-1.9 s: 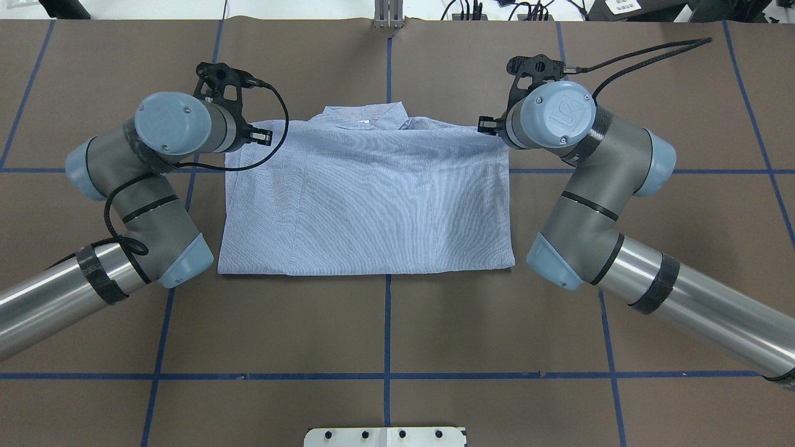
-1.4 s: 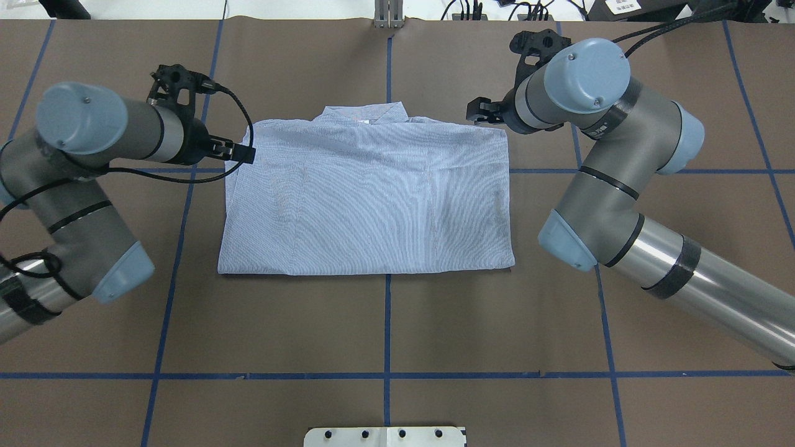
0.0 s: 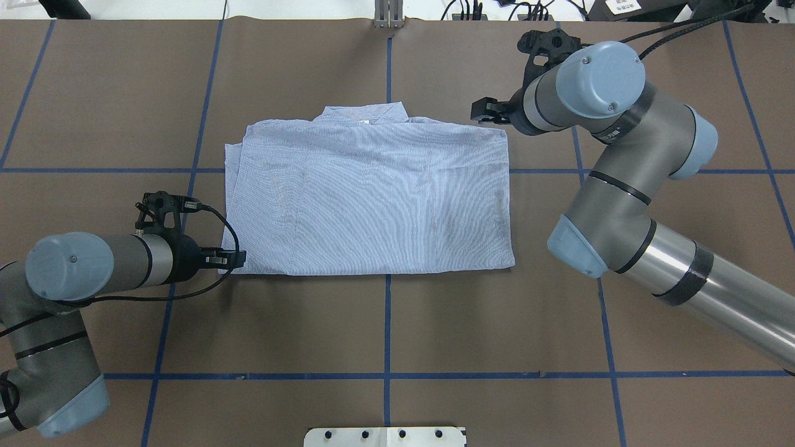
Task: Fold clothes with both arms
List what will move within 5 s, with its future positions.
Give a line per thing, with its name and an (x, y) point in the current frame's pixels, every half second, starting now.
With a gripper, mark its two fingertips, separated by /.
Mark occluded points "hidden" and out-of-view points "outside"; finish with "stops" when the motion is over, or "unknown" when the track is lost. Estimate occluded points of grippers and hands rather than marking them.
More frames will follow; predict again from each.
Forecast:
light blue striped shirt: (368, 195) (368, 195) (359, 194) (349, 193) (325, 177) (310, 165) stops
robot's left gripper: (215, 252)/(246, 256) (224, 263)/(249, 267) (235, 267)/(237, 268) (206, 238)/(207, 238) (184, 124)/(184, 124) (207, 66)/(208, 67) (184, 52)/(215, 61) (168, 54)/(210, 67) (166, 58)/(208, 70) stops
robot's right gripper: (482, 120)/(529, 126) (483, 120)/(529, 127) (481, 122)/(528, 129) (477, 128)/(523, 134) (472, 133)/(518, 139) (457, 142)/(503, 150) (416, 174)/(460, 191) (395, 222)/(432, 245) (401, 234)/(426, 249) (399, 230)/(423, 245) (400, 230)/(422, 243)

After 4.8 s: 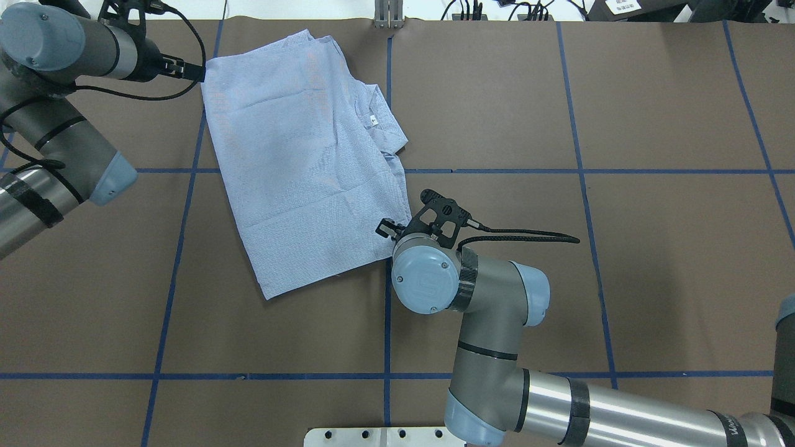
light blue striped shirt: (306, 161) (306, 161) (306, 162) (306, 163) (306, 164) (306, 164) (306, 164) (306, 164) (306, 164) (319, 181) (337, 204)
robot's left gripper: (163, 62)/(205, 74) (162, 63)/(204, 75) (163, 66)/(205, 76) (178, 159)/(218, 155) (224, 260)/(260, 241) (249, 280)/(274, 264) (258, 280)/(278, 268) (260, 292)/(281, 280) (262, 299)/(282, 287) (271, 295)/(276, 292) (284, 290)/(284, 290)
robot's right gripper: (399, 230)/(423, 244) (401, 232)/(412, 238) (403, 234)/(404, 234) (404, 235)/(405, 235) (404, 233)/(405, 234) (404, 233)/(405, 233) (403, 233)/(404, 233) (405, 233)/(406, 233) (405, 233)/(406, 233) (405, 232)/(406, 233) (421, 246)/(422, 247)

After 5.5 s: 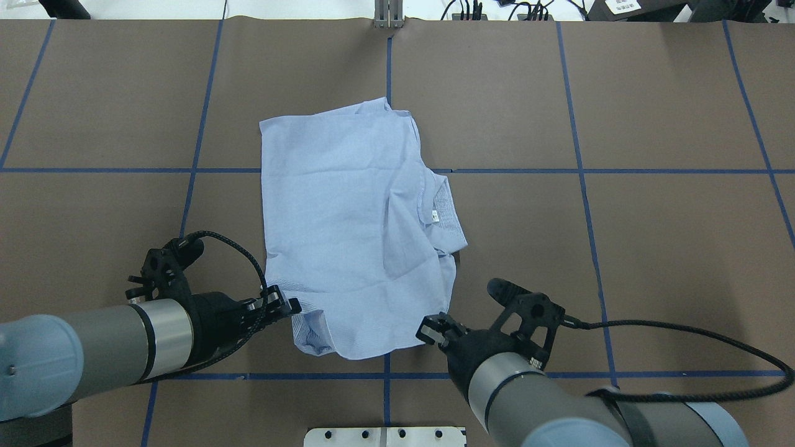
light blue striped shirt: (356, 228) (365, 246) (364, 243) (364, 237) (365, 221) (363, 206) (364, 199) stops
robot's left gripper: (298, 305)/(299, 305) (286, 343)/(287, 343) (287, 305)/(287, 305) (298, 204)/(298, 204) (294, 153)/(295, 153) (307, 130)/(307, 130) (277, 110)/(303, 109) (185, 99)/(233, 111) (2, 90)/(53, 117) outside outside
robot's right gripper: (440, 319)/(441, 319) (465, 361)/(467, 361) (460, 287)/(461, 288) (438, 201)/(439, 201) (428, 165)/(429, 166) (431, 156)/(432, 157) (437, 126)/(462, 135) (521, 90)/(571, 94) (723, 100)/(776, 88) outside outside

